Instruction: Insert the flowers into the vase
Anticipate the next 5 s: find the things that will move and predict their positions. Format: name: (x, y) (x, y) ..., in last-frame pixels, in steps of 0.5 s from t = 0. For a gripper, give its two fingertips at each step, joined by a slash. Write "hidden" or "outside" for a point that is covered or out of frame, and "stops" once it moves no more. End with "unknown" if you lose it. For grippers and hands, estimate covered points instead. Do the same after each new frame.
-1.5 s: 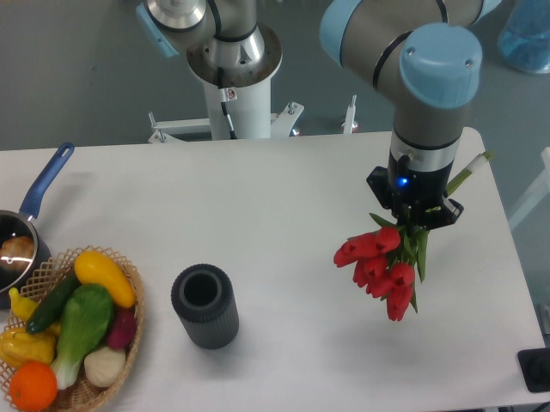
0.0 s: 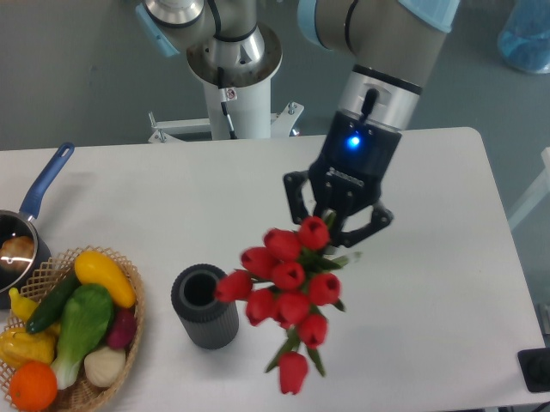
red tulip bouquet: (289, 296) (236, 271) (182, 245) (143, 232) (142, 244) (147, 259) (152, 271) (156, 282) (158, 289) (177, 289) (187, 291)
gripper: (304, 264)/(304, 264) (250, 247)/(250, 247) (198, 230)/(198, 230) (160, 230)/(160, 230) (160, 239)/(160, 239) (166, 254)/(166, 254) (168, 261)/(168, 261) (173, 275)/(171, 272) (177, 283)/(172, 276) (211, 298)/(179, 257) (257, 295)/(218, 254)

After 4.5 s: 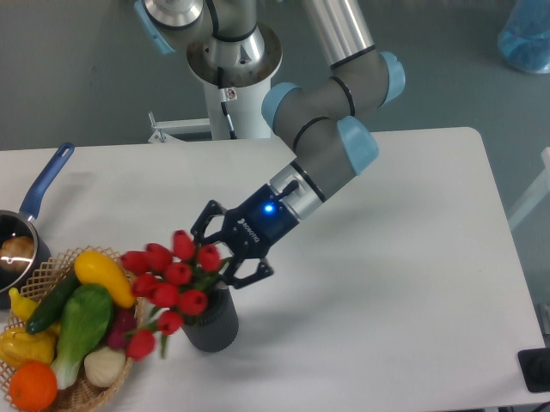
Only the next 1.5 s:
gripper: (211, 298)/(179, 257) (257, 295)/(218, 254) (334, 281)/(284, 250) (434, 267)/(382, 245)

